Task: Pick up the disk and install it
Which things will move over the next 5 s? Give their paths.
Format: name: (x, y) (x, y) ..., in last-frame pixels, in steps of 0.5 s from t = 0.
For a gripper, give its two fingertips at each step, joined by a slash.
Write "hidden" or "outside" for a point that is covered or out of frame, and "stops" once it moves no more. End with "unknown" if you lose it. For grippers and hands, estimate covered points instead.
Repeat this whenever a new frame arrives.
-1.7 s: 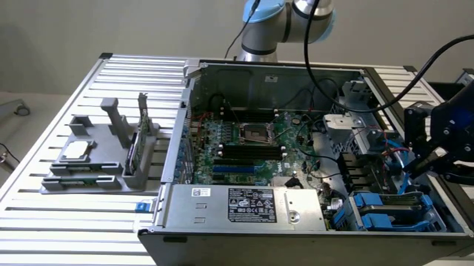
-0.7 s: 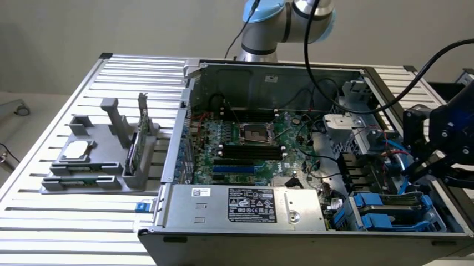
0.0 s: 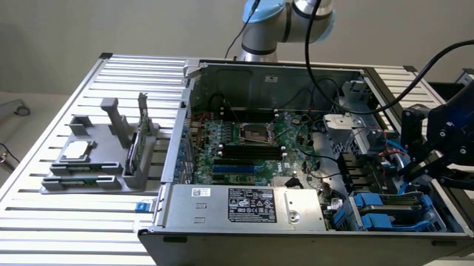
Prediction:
black two-finger gripper: (398, 173)/(404, 182) (398, 178)/(405, 187) (398, 183)/(405, 191) (398, 184)/(405, 193) (398, 185)/(404, 194) (397, 185)/(403, 194) (396, 184)/(402, 194) stops

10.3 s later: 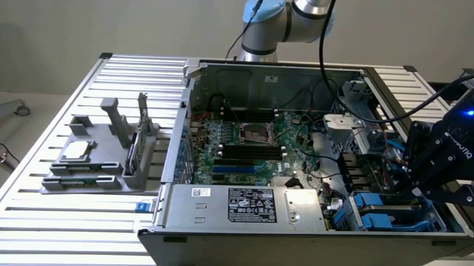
black two-finger gripper: (395, 186)/(401, 197) (395, 187)/(401, 197) (394, 187)/(401, 197) (394, 188)/(401, 197) (394, 186)/(402, 198) (393, 183)/(403, 199) (392, 180)/(404, 201) (393, 177)/(406, 200) (396, 173)/(409, 196) (399, 169)/(413, 192) (402, 165)/(416, 188)

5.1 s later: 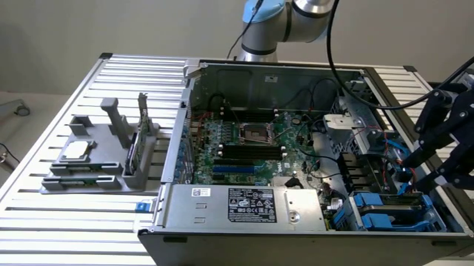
black two-finger gripper: (403, 164)/(416, 187) (398, 164)/(411, 186) (394, 164)/(407, 187) (390, 165)/(404, 188) (388, 165)/(401, 188) (386, 165)/(399, 187) (385, 164)/(398, 186) stops

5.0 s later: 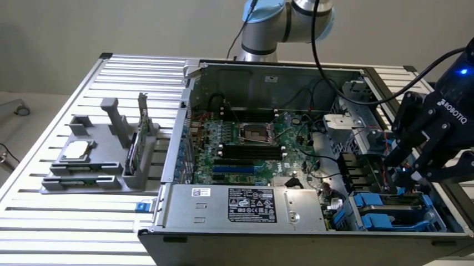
black disk with grip block: (401, 177) (401, 177) (401, 177) (400, 177) (398, 177) (397, 177) (396, 178) (394, 180) (393, 181) (392, 183) (392, 185)
black two-finger gripper: (384, 163)/(397, 183) (384, 163)/(398, 183) (385, 163)/(398, 183) (387, 166)/(397, 181) (389, 169)/(395, 179) (388, 171)/(394, 180) (387, 172)/(393, 181) (386, 174)/(392, 183) (385, 175)/(391, 184) (384, 177)/(390, 186) (384, 179)/(390, 188)

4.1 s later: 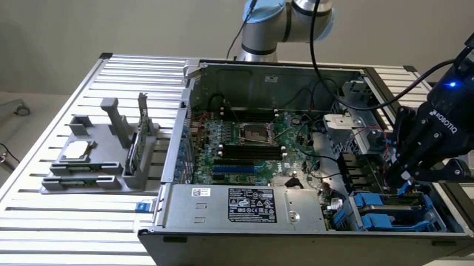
black disk with grip block: (393, 181) (392, 183) (392, 185) (391, 187) (391, 189) (390, 190) (390, 190) stops
black two-finger gripper: (384, 175)/(390, 184) (384, 177)/(390, 186) (384, 179)/(390, 188) (383, 182)/(389, 190) (383, 184)/(388, 192) (382, 184)/(388, 193) (382, 185)/(388, 194) (383, 185)/(389, 194) (383, 186)/(389, 195) stops

